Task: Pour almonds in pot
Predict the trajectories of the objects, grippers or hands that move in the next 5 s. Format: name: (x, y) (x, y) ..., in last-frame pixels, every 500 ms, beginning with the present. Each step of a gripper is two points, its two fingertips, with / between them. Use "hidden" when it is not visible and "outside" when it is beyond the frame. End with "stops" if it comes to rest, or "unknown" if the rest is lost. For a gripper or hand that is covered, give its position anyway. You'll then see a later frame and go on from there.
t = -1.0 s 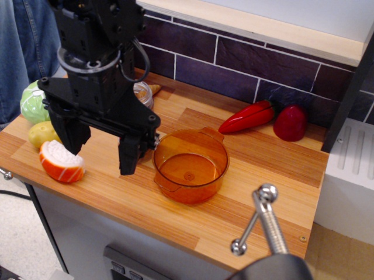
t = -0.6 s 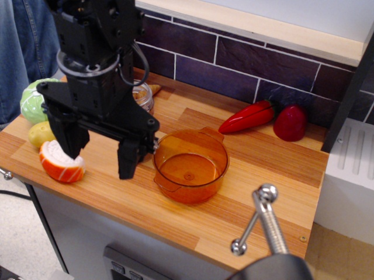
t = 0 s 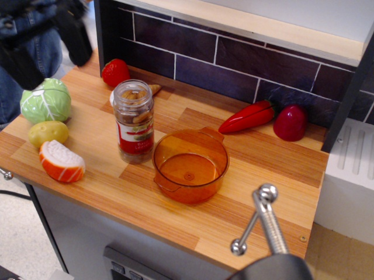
clear jar with red label: (134, 123) (134, 123) (134, 123) (135, 123) (138, 124) (136, 123) (135, 115) (127, 98) (120, 87) (120, 87) (127, 108)
brown almonds: (135, 126) (135, 126) (135, 126) (136, 126) (139, 128) (136, 126) (134, 118) (123, 101) (114, 90) (114, 88) (122, 110)
black robot gripper: (33, 86)/(82, 62) (53, 82)/(96, 58) (73, 77)/(110, 53) (100, 105)/(136, 83) (111, 128)/(150, 103) (109, 134)/(147, 115) (107, 124)/(141, 107) (99, 106)/(125, 91) (95, 94)/(111, 81) (103, 89)/(108, 77) (113, 108)/(106, 92)

